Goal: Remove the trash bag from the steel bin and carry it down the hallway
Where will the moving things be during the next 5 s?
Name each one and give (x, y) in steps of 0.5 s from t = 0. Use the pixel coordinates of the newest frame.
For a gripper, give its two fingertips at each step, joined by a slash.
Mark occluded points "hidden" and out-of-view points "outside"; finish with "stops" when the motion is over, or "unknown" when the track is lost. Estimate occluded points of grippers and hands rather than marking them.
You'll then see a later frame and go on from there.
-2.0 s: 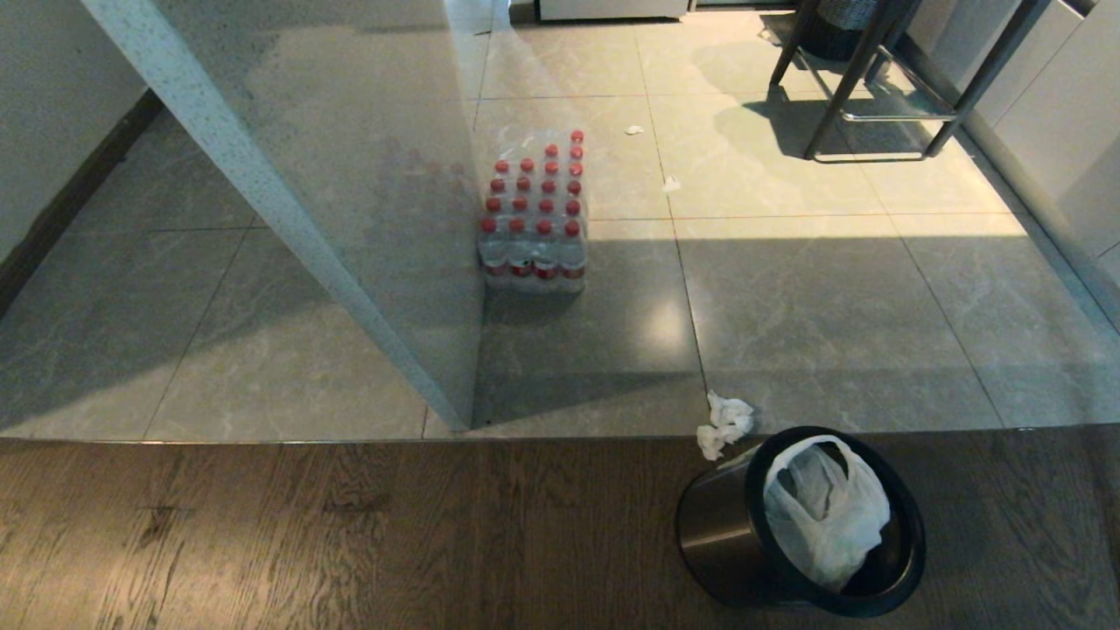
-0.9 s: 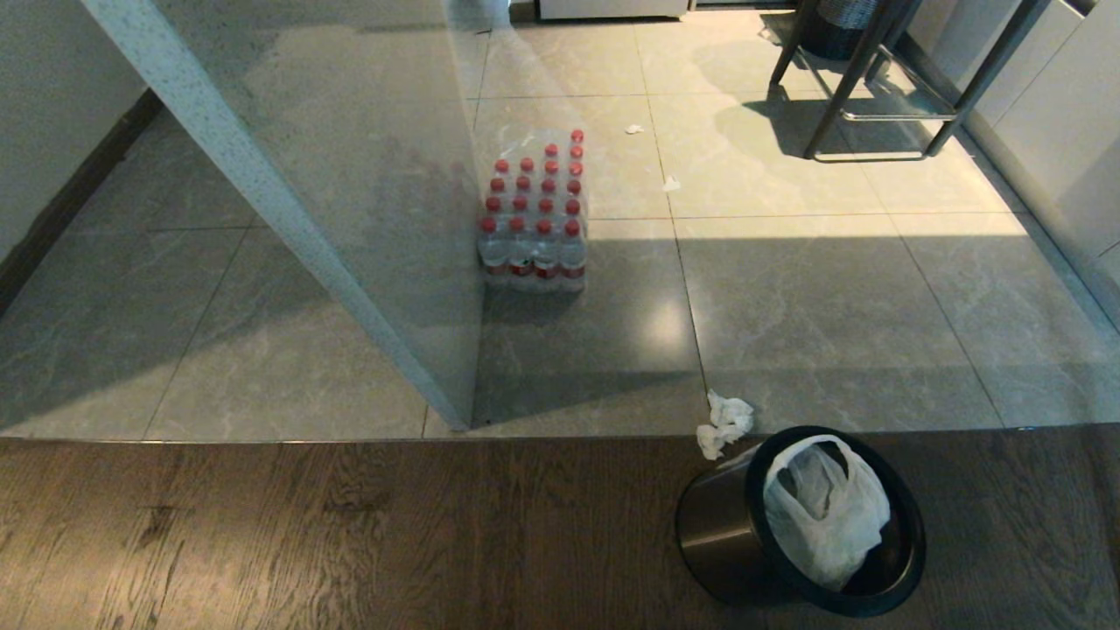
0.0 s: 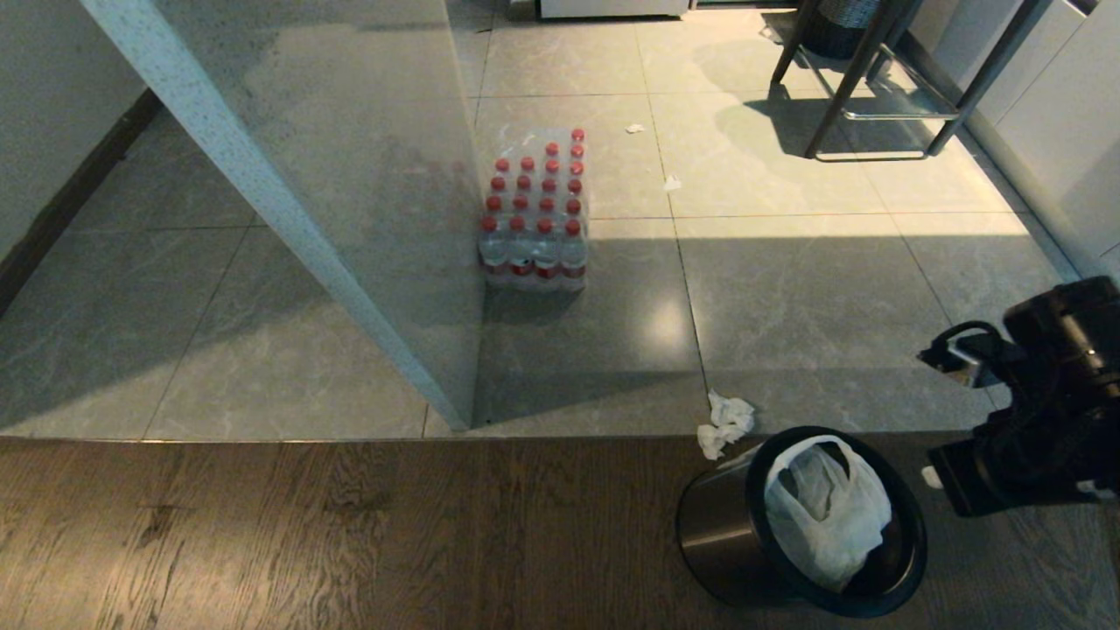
steel bin sleeve with black rim: (801, 520) (801, 520) (801, 520) (801, 520) (801, 520) (801, 520) (808, 500) (838, 477) (892, 445) (959, 404) (1010, 373)
white trash bag with green print: (823, 511) (823, 511) (823, 511) (815, 511) (810, 511) (811, 511) (812, 494) (814, 484) stops
robot's right gripper: (934, 467)/(936, 466) (916, 494)/(919, 494) (911, 509)/(966, 496) (868, 496)/(939, 479) (845, 493)/(919, 477) (852, 484)/(897, 474) (869, 462)/(891, 458) (910, 430)/(931, 426) (987, 396)/(1013, 391) outside outside

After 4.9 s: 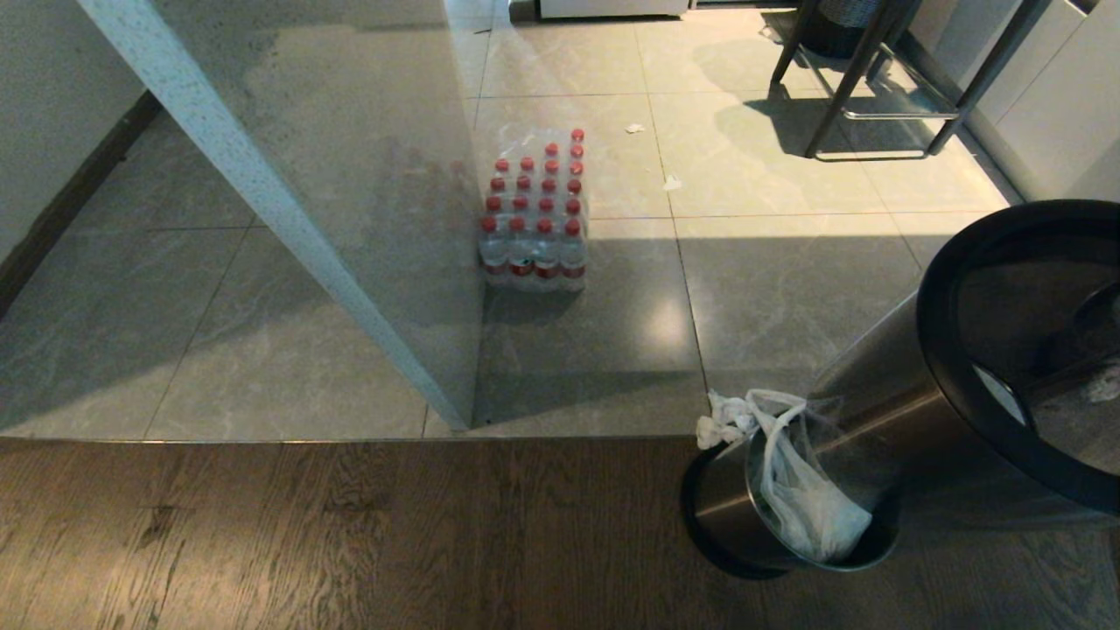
steel bin sleeve with black rim: (1005, 373) (1045, 371) (1036, 389) (975, 392) (980, 425) (977, 444) (984, 462) stops
robot's right gripper: outside outside outside (1088, 362)/(1112, 369) (1075, 402)/(1096, 409) (1078, 434)/(1099, 441) (1075, 425)/outside (1115, 396)/outside outside (981, 408)/(984, 407) (869, 456)/(903, 442)

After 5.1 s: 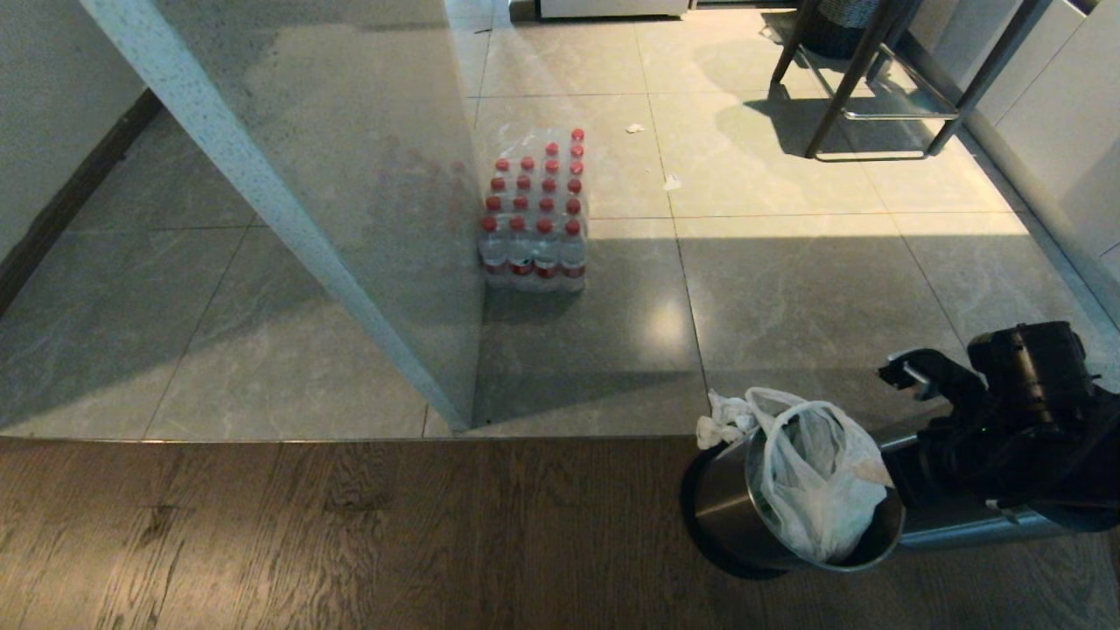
robot's right gripper: (860, 458)/(898, 442) (810, 466)/(864, 439) (790, 468)/(849, 439) (769, 459)/(828, 430) (757, 460)/(816, 431) (753, 458)/(811, 430) (756, 460)/(815, 431) (755, 459)/(814, 430) (763, 464)/(822, 434) (778, 451)/(803, 438) (808, 441)/(810, 440)

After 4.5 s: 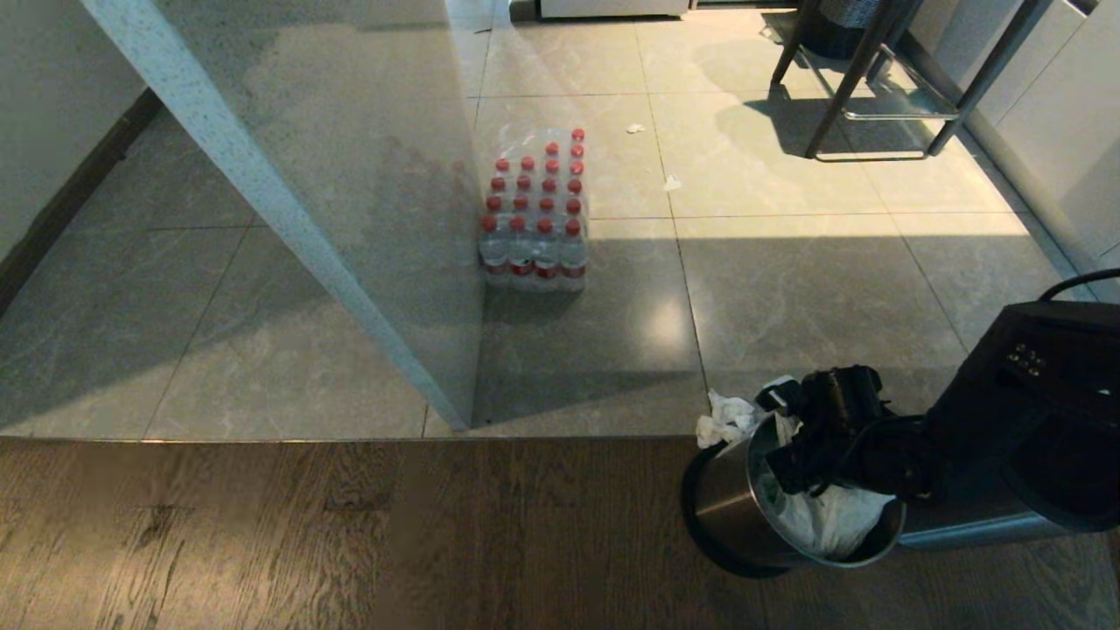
white trash bag with green print: (824, 479) (836, 476) (848, 472) (863, 468) (891, 452) (879, 484) (877, 491) (868, 492) (854, 486) (848, 478) (845, 476)
robot's right gripper: (777, 452)/(804, 439) (806, 442)/(808, 441) (849, 423)/(852, 422) (918, 398)/(921, 397) (940, 360)/(943, 359) (942, 478)/(945, 476) (938, 512)/(941, 510) (895, 520)/(937, 496) (858, 519)/(921, 483) (818, 485)/(887, 450) (805, 483)/(874, 449)

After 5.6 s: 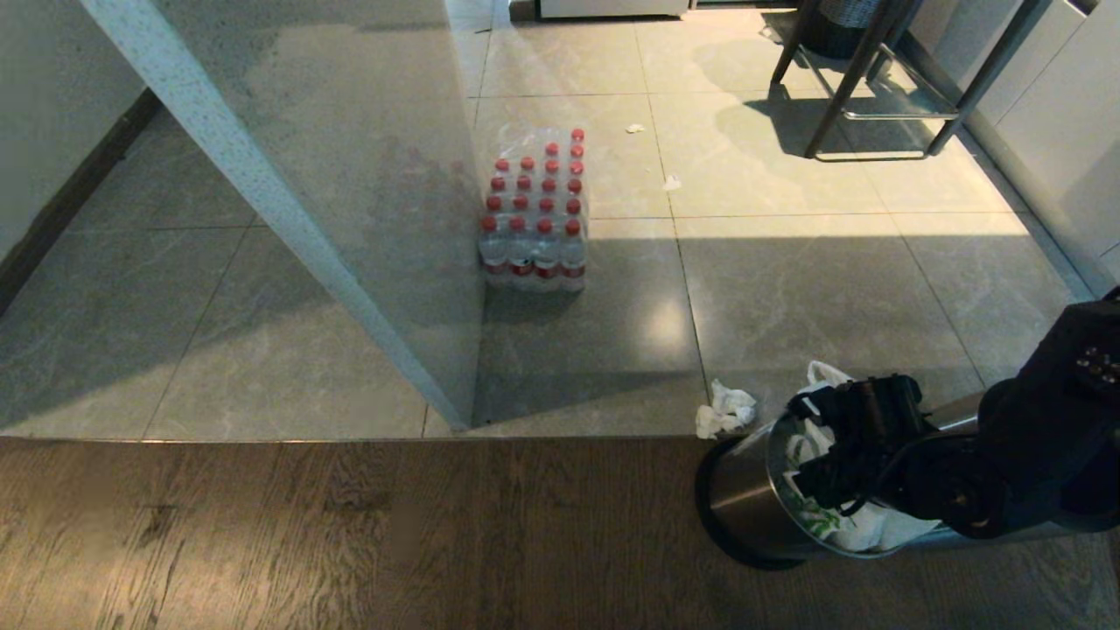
steel bin with black base: (809, 485) (809, 485) (809, 485) (809, 485) (819, 486) (845, 502) (807, 572) (802, 580) stops
white trash bag with green print: (847, 479) (847, 479) (852, 472) (882, 459) (949, 448) (993, 458) (971, 511) (980, 498) (970, 513) (953, 529) (937, 544)
robot's right gripper: (794, 470)/(863, 440) (814, 456)/(850, 442) (853, 448)/(855, 447) (901, 406)/(904, 405) (1008, 375)/(1012, 374) (1115, 354)/(1118, 353) (1086, 345)/(1090, 343) (1083, 301)/(1088, 300) (1093, 342)/(1097, 340) (1068, 468)/(1071, 466) (1050, 490)/(1054, 488)

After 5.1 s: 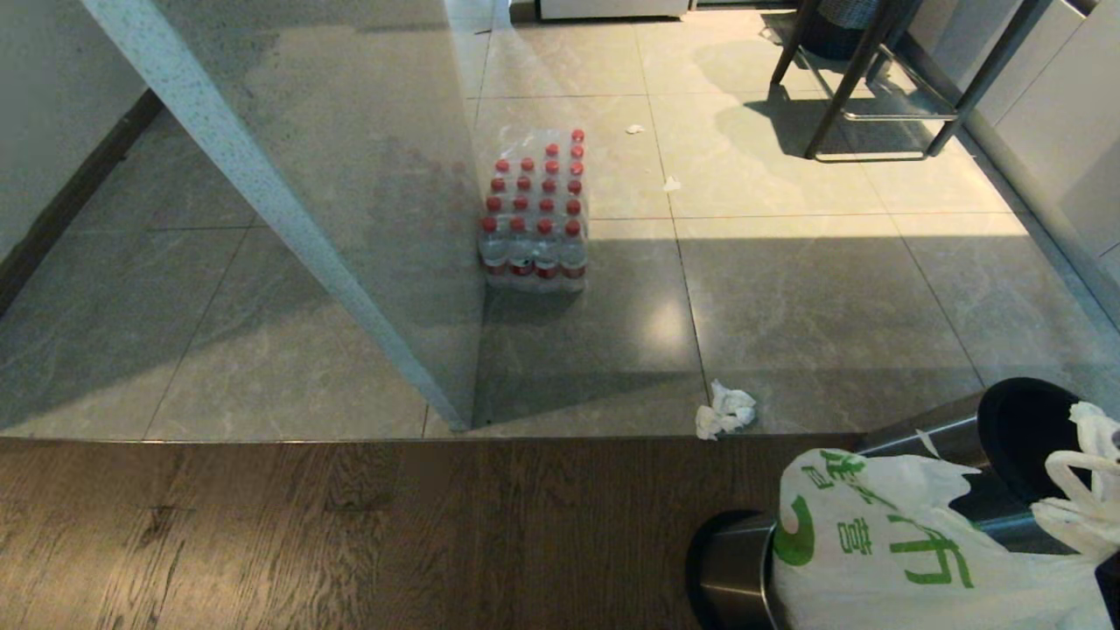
white trash bag with green print: (935, 546) (919, 562) (905, 571) (905, 570) (917, 567) (920, 567) (909, 574) (898, 584) (927, 568) (922, 513) (941, 534)
robot's right gripper: (1048, 494)/(1052, 492) (1024, 529)/(1077, 495) (1058, 614)/outside (1043, 608)/outside (994, 544)/(1083, 454) (1024, 607)/(1112, 508) outside outside (1046, 605)/outside (902, 351)/(1011, 302) (1054, 583)/outside

